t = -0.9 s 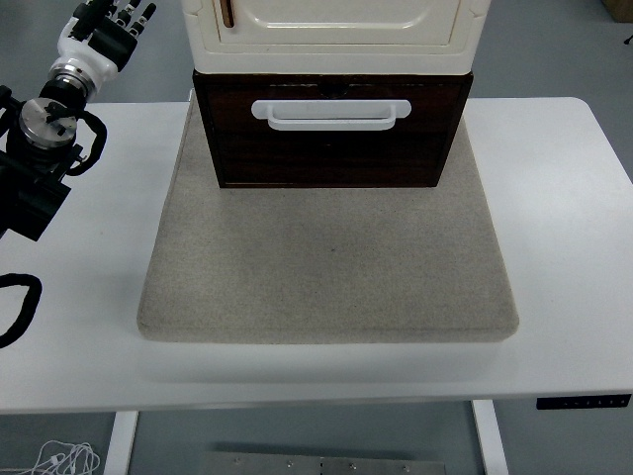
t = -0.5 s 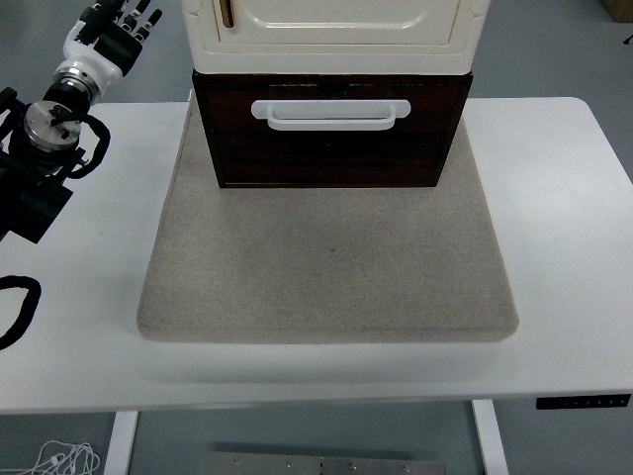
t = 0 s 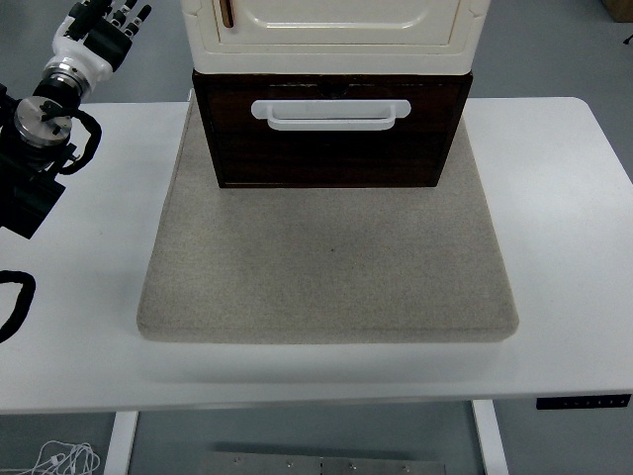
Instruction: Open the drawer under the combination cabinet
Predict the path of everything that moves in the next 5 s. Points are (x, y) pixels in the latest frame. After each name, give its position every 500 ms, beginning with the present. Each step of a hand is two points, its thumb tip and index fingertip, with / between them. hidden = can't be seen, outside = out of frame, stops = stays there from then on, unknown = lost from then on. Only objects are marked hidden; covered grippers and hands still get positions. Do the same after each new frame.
left five-fingered robot hand: (100, 0)/(118, 0) outside outside outside (394, 124)/(455, 23) (369, 155)/(423, 72) (342, 169)/(388, 96) (326, 172)/(366, 105) (324, 172)/(361, 106) (320, 177)/(355, 112) (318, 186)/(356, 124)

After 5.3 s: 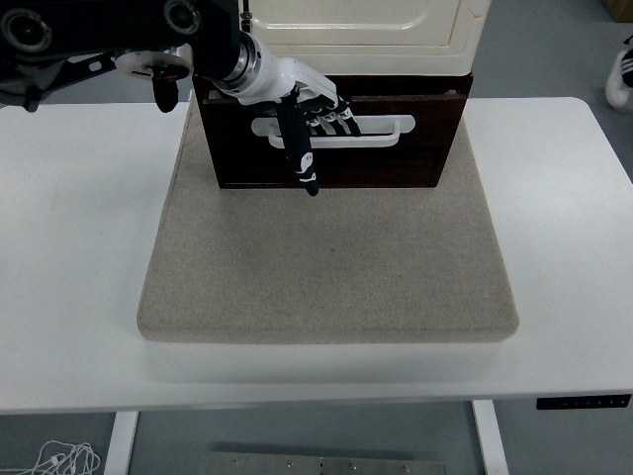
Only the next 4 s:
left five-fingered robot hand: (314, 194)/(358, 135) (310, 202)/(365, 149) (309, 209)/(371, 156) (318, 199)/(384, 144) (381, 163)/(460, 94) outside outside outside outside

